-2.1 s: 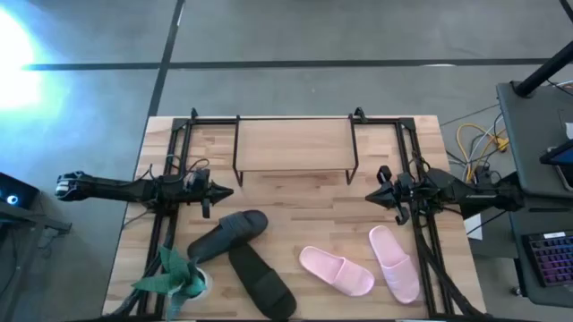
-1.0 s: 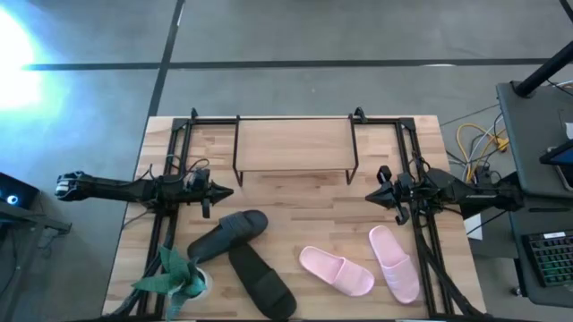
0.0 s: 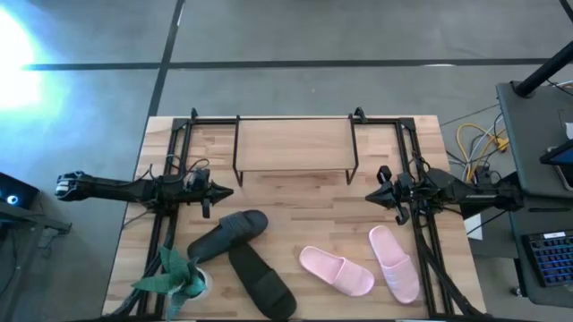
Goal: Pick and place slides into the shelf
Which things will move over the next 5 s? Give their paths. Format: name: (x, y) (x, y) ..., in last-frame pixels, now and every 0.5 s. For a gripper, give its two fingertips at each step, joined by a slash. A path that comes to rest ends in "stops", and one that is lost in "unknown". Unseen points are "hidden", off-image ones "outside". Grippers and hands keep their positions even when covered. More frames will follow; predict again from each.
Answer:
pink slide sandal: (395, 264) (395, 264) (395, 264) (395, 264) (395, 264) (395, 264) (395, 264) (395, 264) (396, 266) (399, 271) (402, 276)
robot's right gripper: (366, 198)/(365, 198) (372, 189)/(372, 189) (370, 169)/(370, 169) (353, 171)/(354, 171) (376, 200)/(379, 197) (389, 230)/(392, 220) (406, 266)/(406, 254) (393, 277)/(392, 266) (396, 274)/(394, 263) (409, 281)/(406, 270) (409, 283)/(408, 280)

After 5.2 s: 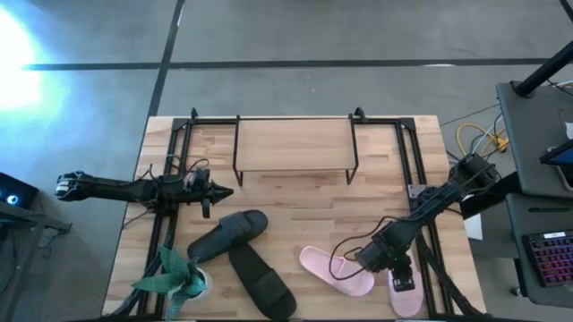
pink slide sandal: (403, 278) (398, 273) (371, 233) (353, 161) (329, 154) (305, 147) (292, 143) (292, 141) stops
robot's right gripper: (408, 281)/(407, 281) (402, 283)/(402, 283) (368, 232)/(368, 232) (355, 156)/(355, 156) (319, 118)/(319, 118) (286, 123)/(286, 123) (292, 125)/(292, 126) (293, 134)/(293, 134) (287, 128)/(290, 132) (276, 150)/(282, 150) (335, 212)/(335, 205)

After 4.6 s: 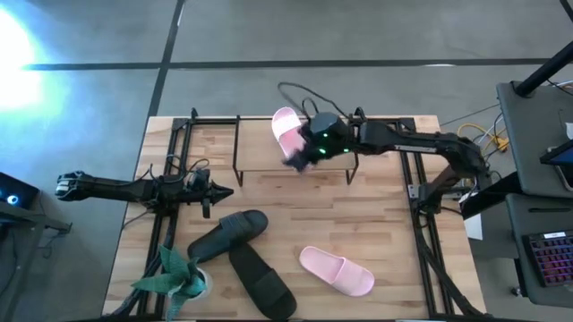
pink slide sandal: (338, 271) (338, 271) (338, 271) (338, 271) (338, 271) (336, 270) (326, 267) (317, 263) (311, 223) (315, 168) (323, 130)
robot's right gripper: (284, 165)/(289, 161) (342, 220)/(342, 212) (351, 253)/(346, 245) (348, 273)/(341, 266) (335, 281)/(330, 273) (345, 278)/(340, 270) (355, 288)/(350, 281) (345, 288)/(345, 288) (295, 223)/(296, 223) (315, 143)/(316, 144) (323, 117)/(323, 118)

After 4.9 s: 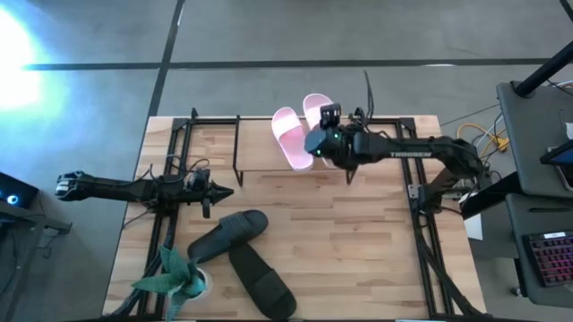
pink slide sandal: (293, 139) (293, 139) (293, 139) (293, 139) (293, 139) (291, 139) (285, 138) (281, 136) (279, 135) (273, 133) (270, 132)
pink slide sandal: (323, 129) (321, 135) (322, 138) (323, 140) (323, 140) (322, 139) (316, 138) (310, 137) (307, 136) (301, 135) (298, 135)
robot's right gripper: (324, 115)/(324, 116) (320, 120)/(320, 122) (313, 125)/(317, 132) (312, 131)/(321, 134) (344, 159)/(344, 159) (345, 152)/(345, 152) (327, 150)/(327, 150) (332, 144)/(332, 144) (329, 150)/(329, 150) (313, 141)/(313, 141) (317, 161)/(317, 161)

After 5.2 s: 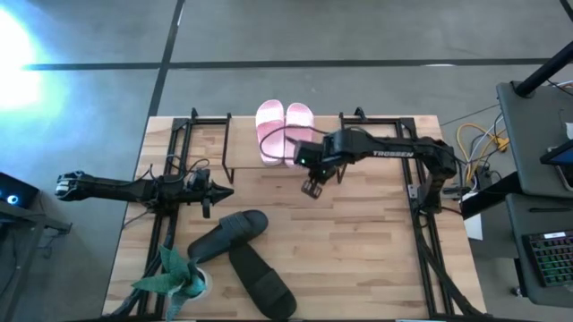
robot's left gripper: (233, 192)/(233, 192) (233, 191)/(233, 191) (229, 179)/(229, 179) (227, 198)/(227, 198) (220, 201)/(220, 202) (211, 228)/(211, 228) (222, 229)/(219, 238) (226, 230)/(222, 238) (227, 227)/(225, 234) (233, 231)/(230, 238) (240, 222)/(238, 228)
robot's right gripper: (315, 177)/(315, 177) (304, 193)/(304, 193) (310, 182)/(310, 182) (311, 184)/(311, 184) (318, 189)/(318, 189) (319, 187)/(319, 187) (321, 187)/(321, 187) (321, 187)/(321, 187) (322, 189)/(322, 189) (327, 194)/(327, 194) (328, 194)/(328, 194)

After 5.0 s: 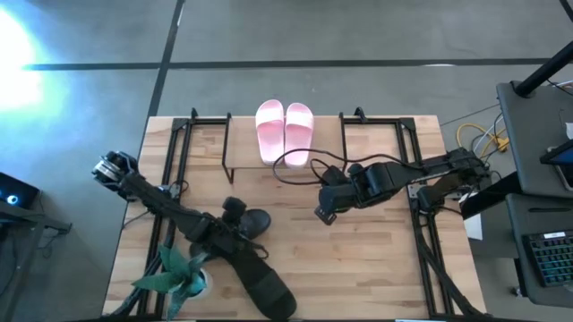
black slide sandal: (231, 234) (246, 220) (255, 209) (262, 202) (268, 199) stops
robot's left gripper: (241, 222)/(239, 227) (253, 203)/(253, 203) (259, 191)/(259, 191) (265, 182)/(266, 183) (265, 184)/(267, 191) (265, 198)/(268, 207) (251, 253)/(249, 263) (262, 277)/(263, 282) (263, 280)/(265, 285) (265, 282)/(267, 288) (260, 273)/(262, 279)
robot's right gripper: (328, 194)/(328, 194) (332, 181)/(332, 181) (338, 178)/(338, 178) (339, 179)/(339, 179) (341, 178)/(341, 178) (343, 181)/(343, 181) (342, 202)/(342, 202) (347, 223)/(347, 223) (349, 233)/(349, 233) stops

